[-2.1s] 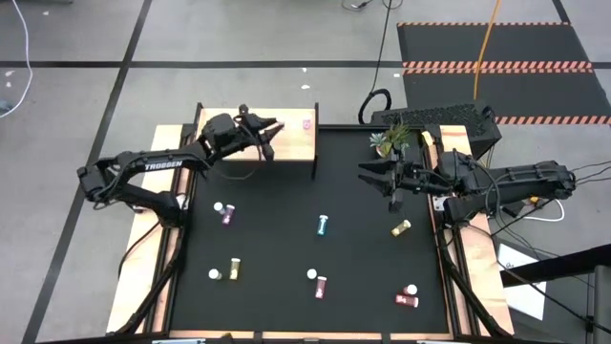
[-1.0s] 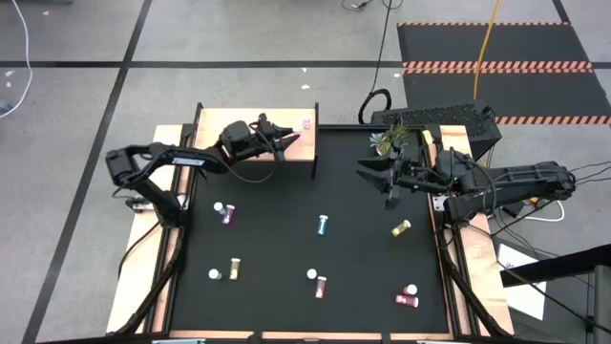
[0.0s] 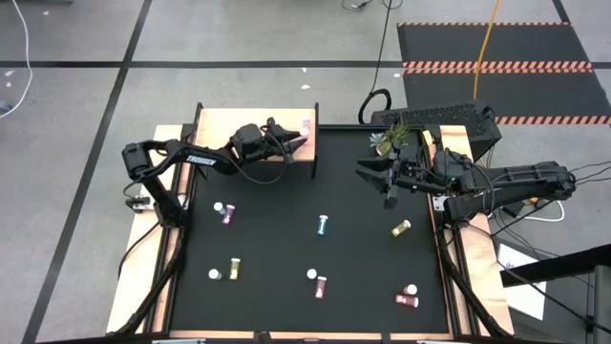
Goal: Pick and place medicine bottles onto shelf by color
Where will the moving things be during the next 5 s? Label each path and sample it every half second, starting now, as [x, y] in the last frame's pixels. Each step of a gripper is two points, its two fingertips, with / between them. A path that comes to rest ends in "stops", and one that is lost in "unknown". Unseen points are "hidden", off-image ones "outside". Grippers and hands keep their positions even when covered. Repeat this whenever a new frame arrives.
left gripper: [301, 133]/[308, 139] [300, 125]/[307, 140] [278, 143]/[282, 162] [258, 170]/[265, 188] [264, 191]/[276, 205] [286, 207]/[303, 215] [309, 223]/[330, 225] [315, 226]/[332, 227] [317, 226]/[329, 227] [317, 224]/[328, 226] [314, 194]/[322, 198]
right gripper: [357, 161]/[356, 171] [350, 165]/[347, 177] [350, 172]/[347, 183] [346, 176]/[344, 188] [351, 180]/[349, 190] [363, 184]/[359, 192] [374, 187]/[369, 194] [379, 190]/[374, 196] [382, 192]/[377, 197] [385, 191]/[380, 197] [384, 187]/[380, 194]

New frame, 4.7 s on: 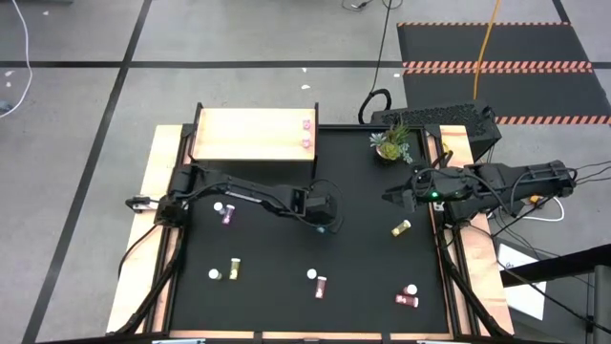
blue medicine bottle: [322, 223] hidden hidden [282, 114] stops
left gripper: [317, 223]/[327, 225] [312, 174]/[318, 181] [307, 130]/[311, 140] [289, 112]/[296, 118] [280, 109]/[288, 114] [281, 110]/[289, 116] stops
right gripper: [386, 191]/[381, 197] [384, 184]/[379, 192] [382, 175]/[378, 185] [380, 161]/[378, 172] [382, 153]/[378, 163] [382, 152]/[377, 162] [368, 147]/[363, 158] [324, 120]/[319, 133] [289, 101]/[284, 114] [281, 103]/[276, 115] [282, 106]/[277, 116]

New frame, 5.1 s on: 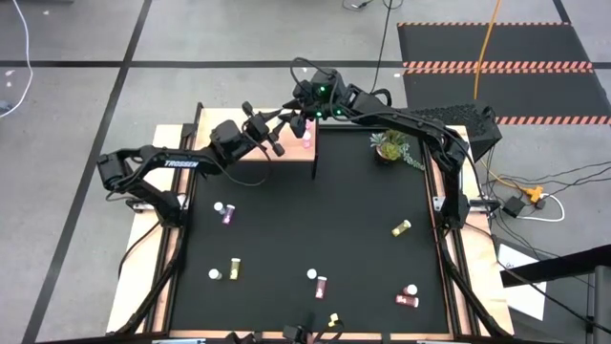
left gripper: [284, 109]/[287, 119] [280, 110]/[287, 121] [277, 111]/[287, 124] [272, 112]/[284, 125] [259, 112]/[273, 126] [252, 113]/[266, 126] [252, 113]/[266, 126] [252, 113]/[266, 126] [249, 118]/[264, 132] [246, 126]/[260, 140] [248, 144]/[259, 160]
right gripper: [283, 106]/[278, 117] [282, 103]/[278, 112] [282, 99]/[278, 108] [281, 98]/[278, 107] [278, 107]/[275, 115] [277, 110]/[274, 118] [277, 110]/[274, 119] [277, 111]/[274, 119] [278, 104]/[275, 113] [278, 96]/[276, 106] [293, 109]/[290, 119]

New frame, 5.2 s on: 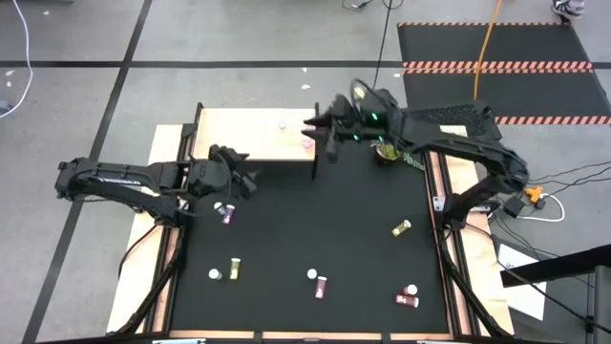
left gripper: [250, 155]/[260, 172] [267, 200]/[276, 217] [265, 224]/[273, 244] [236, 233]/[233, 257] [225, 240]/[223, 269] [226, 238]/[226, 268] [234, 225]/[240, 253] [246, 217]/[260, 240] [247, 212]/[264, 234] stops
right gripper: [304, 121]/[301, 132] [308, 179]/[307, 191] [300, 225]/[297, 235] [274, 250]/[267, 260] [284, 268]/[272, 281] [275, 260]/[265, 277] [359, 225]/[353, 241] [387, 210]/[383, 225] [393, 214]/[402, 234] [394, 219]/[403, 232] [394, 221]/[403, 230]

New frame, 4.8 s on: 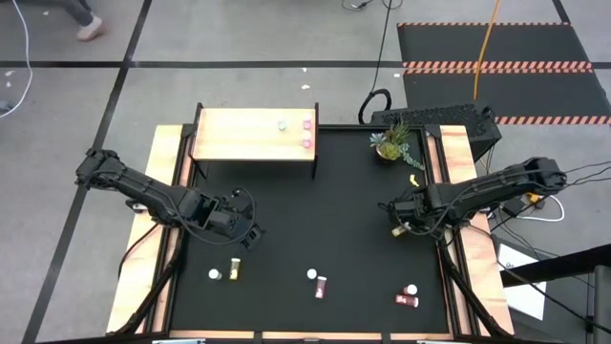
yellow medicine bottle: [401, 228] [398, 228] [393, 223] [375, 213] [351, 203] [324, 204] [309, 212] [308, 202] [310, 185] [311, 175] [311, 172]
left gripper: [248, 208]/[264, 231] [248, 208]/[264, 231] [249, 207]/[265, 231] [258, 207]/[272, 230] [277, 213]/[284, 234] [294, 210]/[297, 230] [303, 203]/[304, 226] [299, 192]/[301, 215] [295, 169]/[301, 188] [304, 154]/[311, 170] [314, 156]/[319, 171]
right gripper: [394, 221]/[404, 231] [393, 221]/[403, 228] [388, 218]/[397, 223] [372, 207]/[380, 214] [351, 196]/[352, 203] [325, 197]/[324, 206] [308, 205]/[308, 214] [309, 195]/[307, 205] [312, 178]/[308, 188] [314, 168]/[309, 178] [314, 167]/[309, 176]

